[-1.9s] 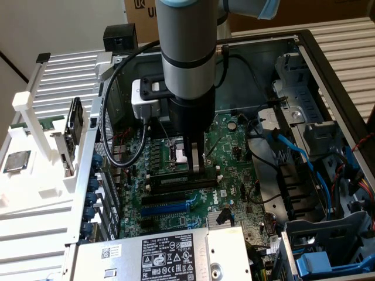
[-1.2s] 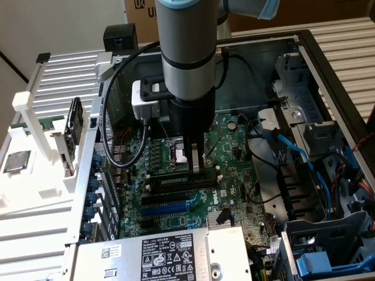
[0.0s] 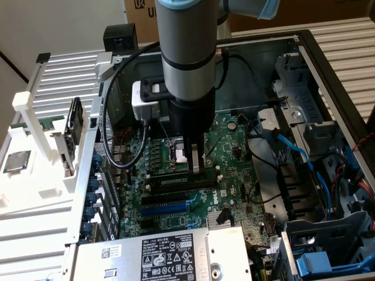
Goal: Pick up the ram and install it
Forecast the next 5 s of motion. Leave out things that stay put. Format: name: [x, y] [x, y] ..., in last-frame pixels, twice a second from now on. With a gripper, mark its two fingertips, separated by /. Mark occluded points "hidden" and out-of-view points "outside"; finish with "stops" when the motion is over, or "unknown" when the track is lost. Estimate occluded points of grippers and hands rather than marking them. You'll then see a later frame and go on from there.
black robot gripper: [197, 179]/[196, 176] [197, 179]/[196, 176] [197, 179]/[196, 177] [197, 180]/[196, 177] [197, 180]/[196, 177] [197, 181]/[196, 177] [196, 180]/[196, 176] [194, 177]/[194, 172] [193, 175]/[192, 169] [191, 173]/[190, 166] [190, 172]/[189, 166]

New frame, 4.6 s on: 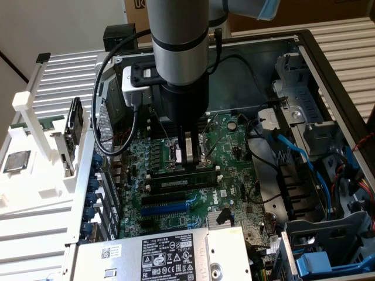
black robot gripper: [190, 172]/[190, 165] [190, 172]/[189, 166] [189, 172]/[188, 167] [188, 172]/[188, 168] [188, 172]/[187, 169] [187, 173]/[186, 170] [186, 174]/[185, 172] [185, 175]/[185, 173] stops

